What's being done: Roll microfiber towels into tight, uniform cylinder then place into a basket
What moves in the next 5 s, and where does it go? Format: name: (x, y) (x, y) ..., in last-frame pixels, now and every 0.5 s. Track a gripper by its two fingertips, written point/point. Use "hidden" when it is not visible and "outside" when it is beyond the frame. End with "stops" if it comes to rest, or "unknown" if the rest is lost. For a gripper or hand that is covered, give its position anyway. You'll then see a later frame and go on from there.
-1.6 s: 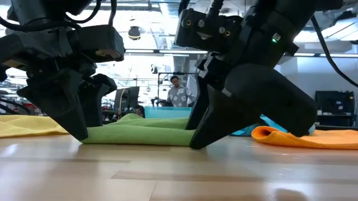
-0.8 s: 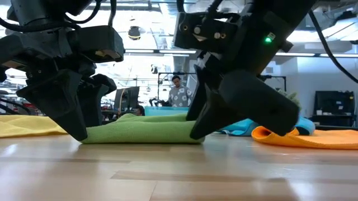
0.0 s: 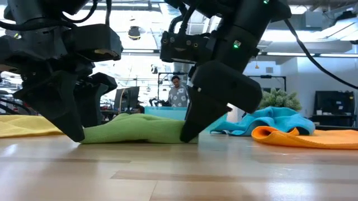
green microfiber towel: (140, 130) (138, 129) (136, 128) (137, 130) (137, 131) (143, 131) (157, 128) (175, 136) (175, 136) (173, 135) (172, 134)
robot's left gripper: (97, 136)/(82, 140) (94, 122)/(75, 129) (110, 106)/(96, 115) (107, 129)/(97, 142) (99, 146)/(94, 152) (80, 114)/(80, 113) (113, 115)/(114, 114) (127, 141)/(128, 140) (128, 142)/(128, 141) (126, 144)/(129, 141) (126, 145)/(129, 140)
robot's right gripper: (189, 149)/(188, 146) (190, 149)/(190, 148) (191, 151)/(191, 149) (192, 151)/(192, 150) (192, 152)/(192, 151) (202, 139)/(201, 140) (204, 137)/(203, 138) (208, 138)/(206, 139) (221, 138)/(211, 145) (241, 74)/(226, 80) (208, 131)/(191, 114)

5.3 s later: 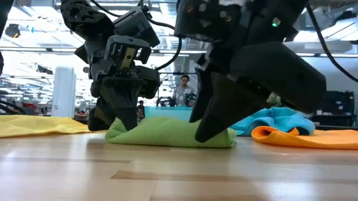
green microfiber towel: (171, 133) (171, 134) (169, 133) (169, 130) (169, 129) (174, 133) (178, 135) (178, 135) (167, 135) (154, 128) (169, 123)
robot's left gripper: (126, 145)/(129, 140) (128, 143)/(131, 139) (124, 145)/(129, 134) (131, 112)/(132, 101) (131, 85)/(117, 81) (143, 126)/(133, 131) (136, 147)/(126, 152) (136, 147)/(130, 151) (123, 146)/(122, 145) (103, 109)/(102, 108) (132, 114)/(133, 113)
robot's right gripper: (199, 139)/(192, 126) (208, 164)/(200, 150) (207, 164)/(200, 151) (205, 162)/(200, 152) (205, 162)/(200, 152) (205, 162)/(200, 153) (207, 162)/(202, 153) (204, 158)/(203, 155) (205, 154)/(203, 151) (211, 141)/(208, 140) (215, 111)/(215, 113)

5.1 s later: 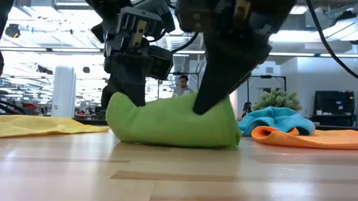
green microfiber towel: (174, 122) (182, 135) (182, 136) (184, 130) (183, 130) (183, 131) (183, 132) (183, 134) (184, 133) (186, 131) (187, 130)
robot's left gripper: (134, 115)/(135, 114) (135, 147)/(136, 145) (137, 150)/(139, 146) (137, 151)/(141, 146) (137, 151)/(141, 146) (137, 151)/(140, 146) (136, 150)/(140, 144) (138, 151)/(144, 139) (154, 128)/(156, 120) (125, 132)/(126, 127) (135, 92)/(128, 87)
robot's right gripper: (214, 117)/(214, 118) (226, 140)/(226, 141) (229, 152)/(227, 150) (252, 136)/(246, 134) (236, 65)/(214, 67) (225, 107)/(213, 102) (231, 135)/(223, 130) (235, 139)/(226, 133) (235, 141)/(228, 135) stops

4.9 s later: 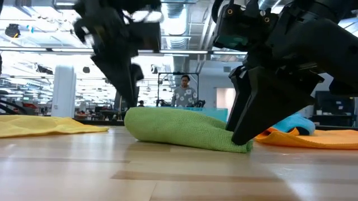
green microfiber towel: (187, 130) (189, 130) (191, 131) (194, 131) (199, 132) (204, 132) (185, 134) (167, 136) (168, 134) (172, 124) (170, 119)
robot's left gripper: (133, 103)/(129, 98) (150, 106)/(140, 108) (153, 144)/(146, 152) (153, 119)/(144, 130) (160, 119)/(152, 129) (168, 133)/(160, 142) (155, 145)/(154, 145) (96, 121)/(96, 120) (118, 123)/(119, 122) (134, 123)/(135, 122) (132, 133)/(132, 132)
robot's right gripper: (236, 141)/(228, 135) (236, 141)/(228, 135) (239, 143)/(230, 137) (240, 143)/(231, 137) (240, 143)/(231, 137) (242, 144)/(232, 138) (243, 144)/(238, 142) (256, 124)/(254, 125) (253, 134)/(253, 134) (252, 137)/(251, 139) (280, 146)/(272, 150)

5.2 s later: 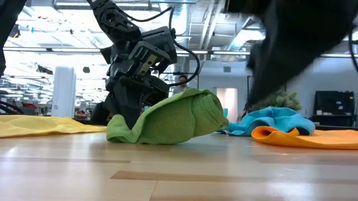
green microfiber towel: (169, 119) (169, 119) (169, 121) (169, 124) (168, 125) (167, 124) (171, 123) (171, 124) (170, 128) (174, 130) (183, 125)
robot's left gripper: (132, 133)/(132, 132) (132, 133)/(132, 133) (130, 134)/(130, 133) (129, 136)/(129, 135) (129, 138)/(130, 136) (127, 142)/(131, 135) (127, 141)/(130, 136) (127, 142)/(130, 137) (127, 142)/(130, 137) (131, 131)/(132, 126) (116, 131)/(118, 125)
robot's right gripper: (254, 93)/(248, 99) (198, 66)/(200, 74) (186, 69)/(193, 89) (184, 125)/(193, 142) (195, 144)/(196, 146) (198, 138)/(203, 151) (220, 77)/(222, 93) (177, 102)/(186, 115) (183, 134)/(189, 142) (192, 138)/(193, 140) (193, 138)/(194, 140)

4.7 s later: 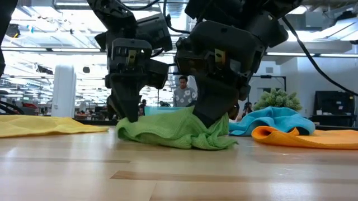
green microfiber towel: (177, 130) (188, 122) (186, 97) (179, 71) (182, 88) (179, 99) (168, 97) (167, 105) (168, 110) (168, 113) (167, 116)
translucent teal plastic basket: (186, 119) hidden hidden (186, 119) (186, 119) (182, 119) (179, 119) stops
robot's left gripper: (131, 126)/(133, 122) (111, 123)/(111, 116) (118, 47)/(117, 35) (110, 43)/(106, 24) (117, 46)/(114, 34) (120, 58)/(120, 53) (122, 61)/(122, 56) (121, 63)/(122, 59) (124, 56)/(125, 51) (123, 58)/(124, 53) (123, 59)/(124, 54)
robot's right gripper: (193, 138)/(193, 140) (202, 135)/(203, 137) (206, 85)/(206, 86) (190, 70)/(190, 69) (187, 75)/(187, 73) (189, 99)/(188, 97) (176, 91)/(175, 89) (181, 101)/(180, 99) (179, 103)/(179, 102) (179, 115)/(178, 113) (177, 112)/(176, 110)

